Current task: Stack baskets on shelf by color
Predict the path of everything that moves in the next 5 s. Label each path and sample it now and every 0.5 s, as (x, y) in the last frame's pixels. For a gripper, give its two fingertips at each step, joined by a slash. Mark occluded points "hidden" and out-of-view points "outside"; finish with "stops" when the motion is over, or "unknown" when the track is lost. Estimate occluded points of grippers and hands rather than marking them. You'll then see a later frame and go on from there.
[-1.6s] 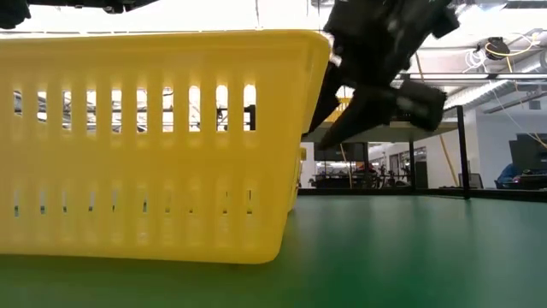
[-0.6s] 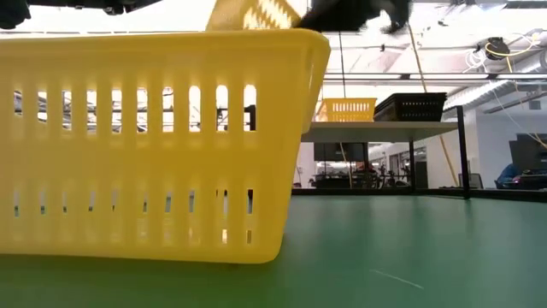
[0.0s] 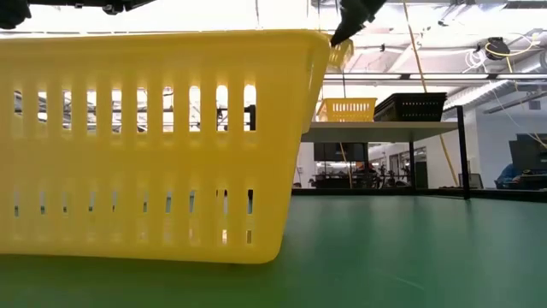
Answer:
yellow slotted basket: (154, 145) (154, 145) (154, 145) (154, 145) (154, 145) (154, 145) (154, 145) (166, 146) (202, 130) (204, 144) (205, 158)
yellow slotted basket: (321, 54) (335, 76) (346, 94) (348, 100) (351, 105) stops
robot's left gripper: outside outside (170, 0)/outside (170, 0)/outside (170, 0)/outside outside (171, 3)/(172, 2) stops
robot's right gripper: (334, 45)/(334, 45) (351, 83)/(351, 83) (360, 93)/(360, 93) (364, 84)/(362, 83) (355, 58)/(352, 62) (360, 91)/(343, 91) (340, 102)/(310, 97) (313, 123)/(291, 121) (313, 137)/(312, 137) (327, 45)/(327, 46) (330, 168)/(300, 160)

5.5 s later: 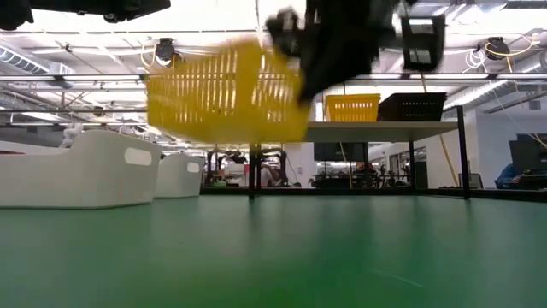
yellow slotted basket: (229, 94) (321, 9) (349, 89) (352, 89) (354, 90) (351, 93) (350, 103) stops
robot's left gripper: (171, 3)/(172, 3) (171, 3)/(172, 2) (170, 4)/(171, 3) (170, 10)/(172, 9) (170, 10)/(172, 9) (170, 10)/(172, 9) (170, 10)/(172, 9) (172, 16)/(173, 16) (198, 88)/(201, 87) (205, 134)/(218, 131) (192, 166)/(201, 167)
robot's right gripper: (305, 100)/(304, 100) (335, 8)/(335, 8) (359, 81)/(359, 81) (366, 85)/(366, 85) (370, 88)/(370, 88) (366, 82)/(364, 81) (366, 64)/(365, 65) (328, 39)/(326, 45) outside outside outside

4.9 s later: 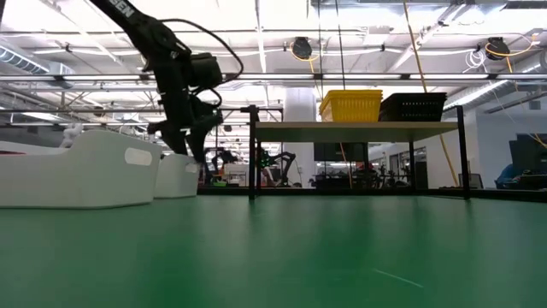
white plastic bin: (167, 176) (169, 176) (168, 125) (227, 53) (281, 64) (289, 89) (287, 94) (288, 100) stops
robot's left gripper: (192, 164)/(203, 164) (198, 166)/(198, 166) (196, 99)/(196, 99) (251, 24)/(251, 24) (297, 51)/(297, 51) (303, 69)/(303, 69) (301, 75)/(301, 75) (300, 82)/(301, 82) (252, 11)/(255, 5) (174, 45)/(179, 41) (144, 50)/(152, 48)
robot's right gripper: outside outside outside outside outside outside outside outside outside (204, 67)/(201, 65) (145, 135)/(140, 128)

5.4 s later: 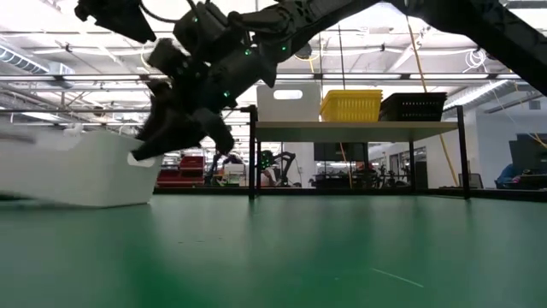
white plastic bin: (77, 167) (142, 98) (208, 30) (244, 51) (280, 71) (290, 76) (294, 76) (297, 79) (297, 91) stops
robot's left gripper: (150, 42)/(158, 41) (160, 26)/(169, 24) (155, 19)/(165, 18) (153, 19)/(164, 19) (153, 25)/(164, 25) (153, 26)/(164, 27) (153, 26)/(164, 27) (153, 27)/(164, 27) (151, 29)/(163, 29) (152, 40)/(163, 38) (134, 110)/(140, 90)
robot's right gripper: (159, 167)/(154, 160) (191, 155)/(191, 155) outside (268, 26)/(268, 26) (288, 62)/(288, 62) (297, 75)/(297, 75) (298, 66)/(298, 66) (301, 69)/(301, 69) (293, 38)/(296, 40) (277, 13)/(271, 18) (303, 5)/(297, 7)

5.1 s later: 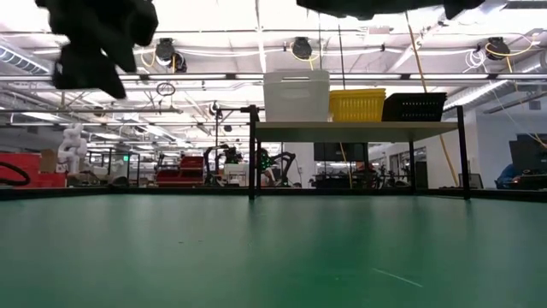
white plastic bin: hidden hidden hidden hidden (2, 64) (80, 52) (172, 30) (238, 7) (271, 44) (289, 62) (285, 53)
robot's left gripper: (126, 98)/(133, 73) outside outside outside outside outside (189, 6)/(189, 6) outside (277, 43)/(277, 43) (281, 51)/(281, 51) (280, 35)/(280, 35)
robot's right gripper: (305, 5)/(301, 7) (313, 6)/(314, 6) outside (312, 0)/(313, 0) (312, 4)/(313, 3) (325, 1)/(326, 2) outside outside (357, 2)/(357, 4) (359, 6)/(360, 8) (359, 7)/(360, 9)

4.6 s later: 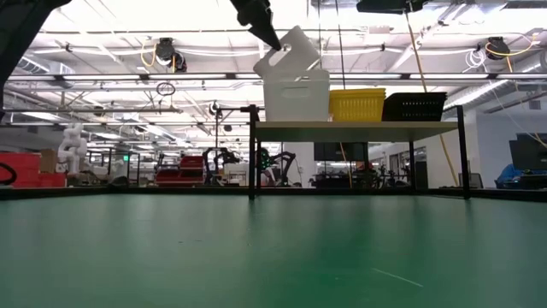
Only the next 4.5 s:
robot's left gripper: (280, 48)/(280, 48) (277, 37)/(277, 37) (279, 34)/(279, 34) (292, 18)/(293, 18) (276, 31)/(276, 32) (275, 45)/(275, 45) (280, 48)/(280, 48) (283, 45)/(283, 45) (287, 38)/(287, 38) (274, 39)/(274, 39)
robot's right gripper: (359, 7)/(360, 9) (359, 7)/(360, 9) (359, 7)/(360, 9) (357, 9)/(359, 11) (340, 47)/(344, 46) (340, 50)/(344, 49) (340, 50)/(344, 49) (340, 53)/(344, 52) (331, 56)/(335, 55) (326, 63)/(330, 61)

